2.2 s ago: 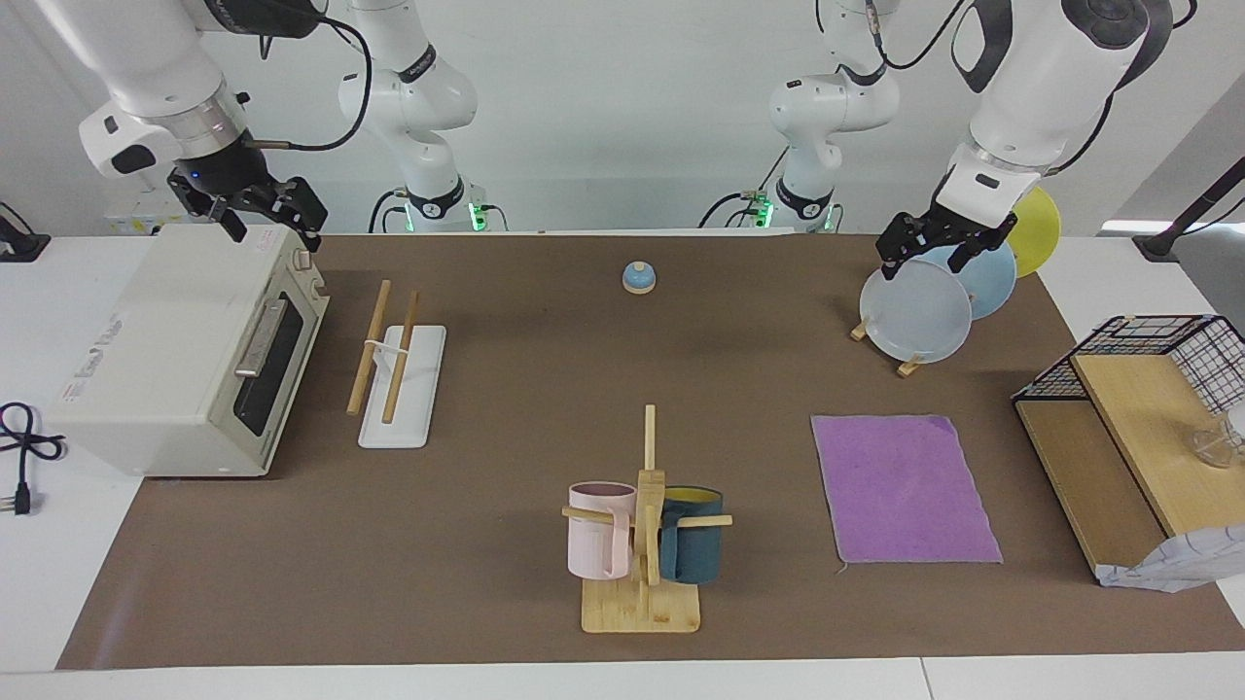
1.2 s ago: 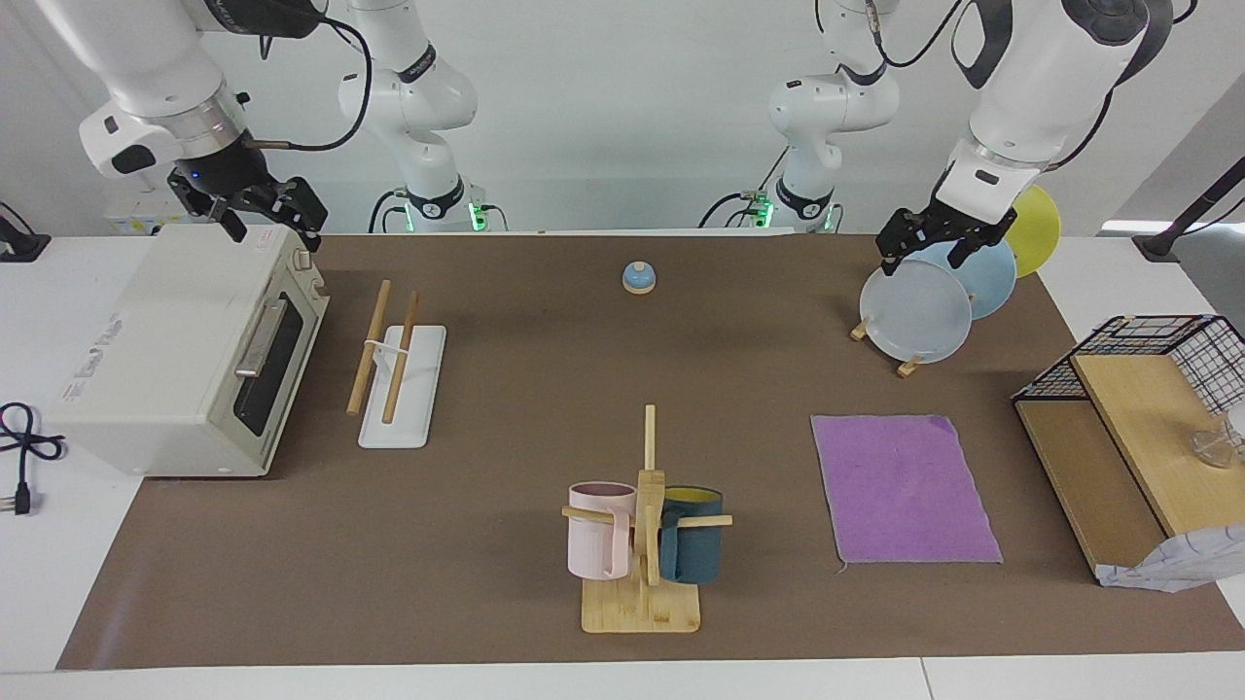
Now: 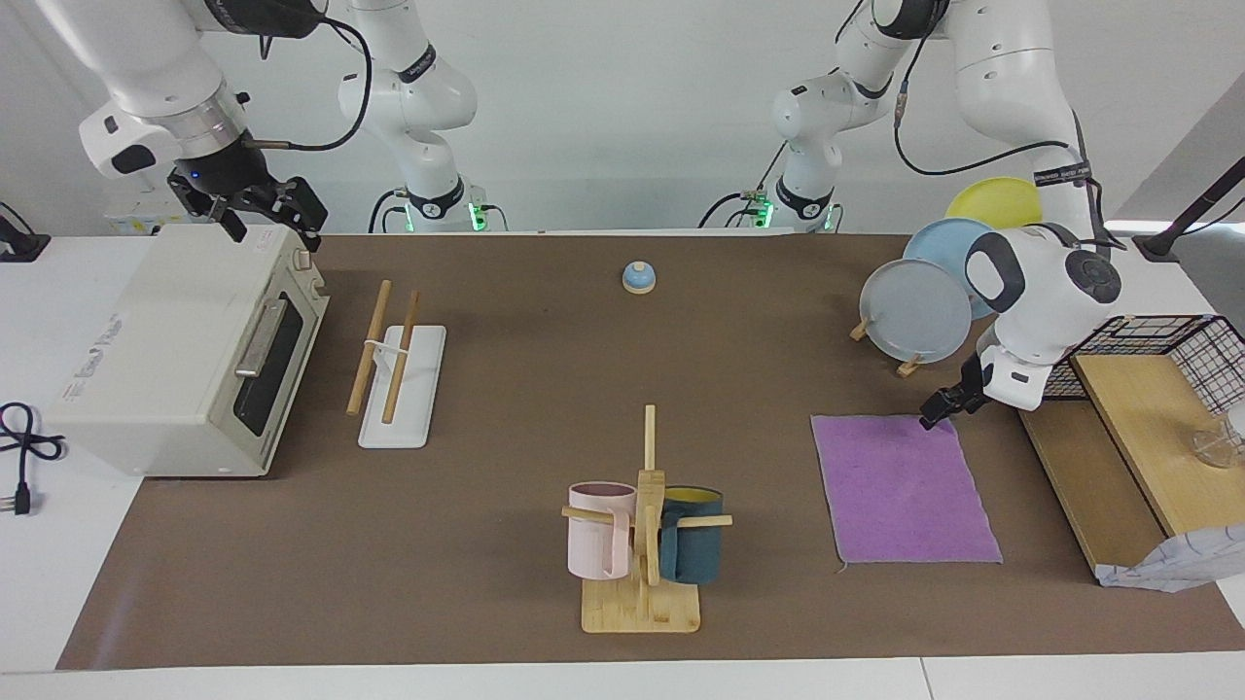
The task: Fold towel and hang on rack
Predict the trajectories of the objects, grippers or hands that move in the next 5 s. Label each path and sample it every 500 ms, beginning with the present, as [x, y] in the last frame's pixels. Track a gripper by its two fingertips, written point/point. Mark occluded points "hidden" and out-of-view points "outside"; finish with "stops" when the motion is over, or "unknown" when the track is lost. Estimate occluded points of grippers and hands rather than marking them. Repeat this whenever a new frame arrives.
purple and grey towel: [905, 486] [905, 486] [905, 486] [905, 486] [905, 486] [905, 484] [852, 482] [843, 479] stops
robot's left gripper: [929, 427]/[968, 411] [934, 433]/[965, 419] [940, 435]/[960, 425] [949, 431]/[950, 431] [949, 432]/[950, 432] [903, 423]/[905, 423] [799, 416]/[800, 416] [782, 411]/[812, 414] [825, 414]/[879, 419] [829, 428]/[876, 437] [829, 432]/[871, 440]

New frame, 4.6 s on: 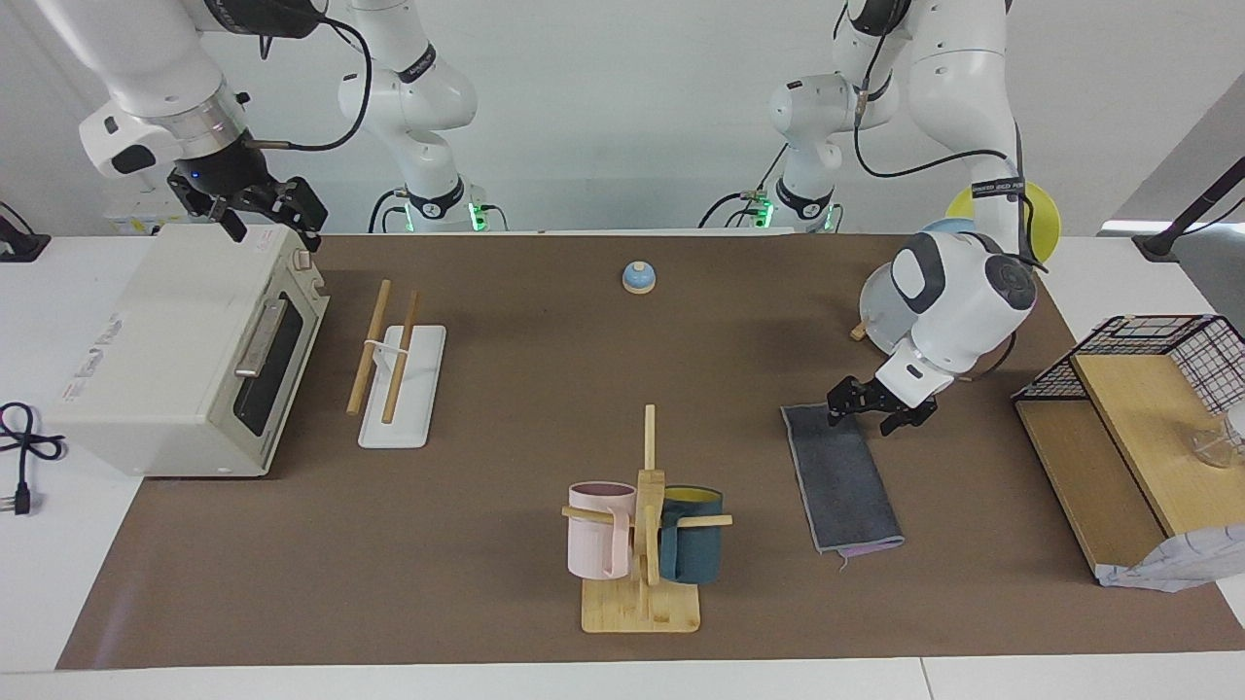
purple and grey towel: [842, 478] [842, 478] [842, 478] [843, 478] [846, 480] [836, 448] [791, 365] [724, 326] [649, 302] [600, 289] [607, 287]
robot's left gripper: [828, 429]/[875, 438] [829, 432]/[870, 441] [834, 436]/[866, 442] [842, 441]/[855, 444] [849, 443]/[850, 443] [854, 409]/[854, 409] [810, 352]/[811, 351] [742, 307]/[742, 306] [662, 275]/[662, 274] [612, 264]/[611, 263] [615, 264]/[614, 262]
robot's right gripper: [242, 235]/[312, 245] [242, 235]/[312, 245] [242, 235]/[312, 245] [242, 235]/[312, 245] [247, 234]/[317, 244] [271, 234]/[335, 242] [340, 234]/[379, 250] [406, 231]/[414, 259] [516, 245]/[517, 278] [570, 251]/[574, 281] [591, 270]/[602, 301]

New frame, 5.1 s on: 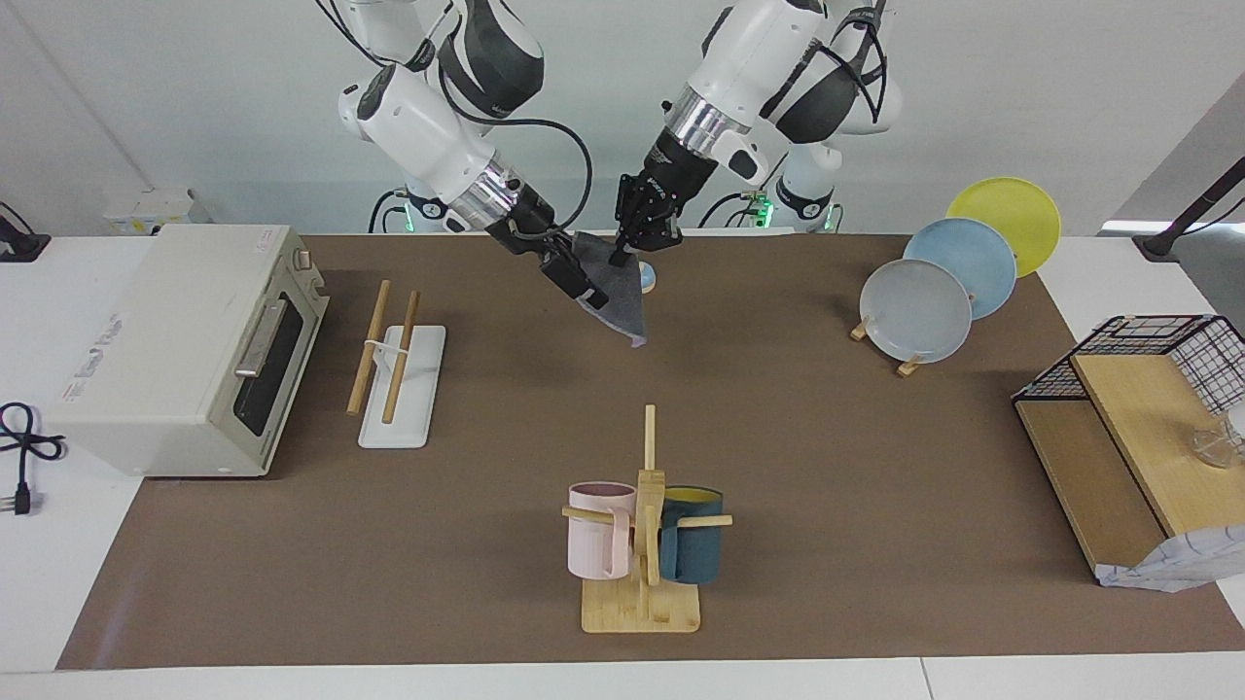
purple and grey towel: [609, 288] [605, 288] [601, 297] [567, 332] [484, 343] [428, 338] [391, 337] [384, 334] [396, 341] stops
robot's left gripper: [615, 264]/[614, 262] [615, 264]/[614, 263] [615, 264]/[614, 262] [648, 288]/[628, 252] [763, 334]/[747, 295] [859, 343]/[873, 316] [907, 303]/[959, 285] [909, 264]/[973, 256] [906, 238]/[973, 233] [901, 252]/[967, 248] [903, 258]/[970, 255]
robot's right gripper: [590, 274]/[602, 304] [598, 290]/[604, 299] [601, 294]/[601, 295] [564, 312]/[565, 313] [478, 320]/[479, 320] [373, 325]/[374, 326] [340, 322]/[341, 322] [323, 317]/[324, 318] [303, 314]/[342, 318] [280, 302]/[343, 308] [234, 217]/[306, 226]

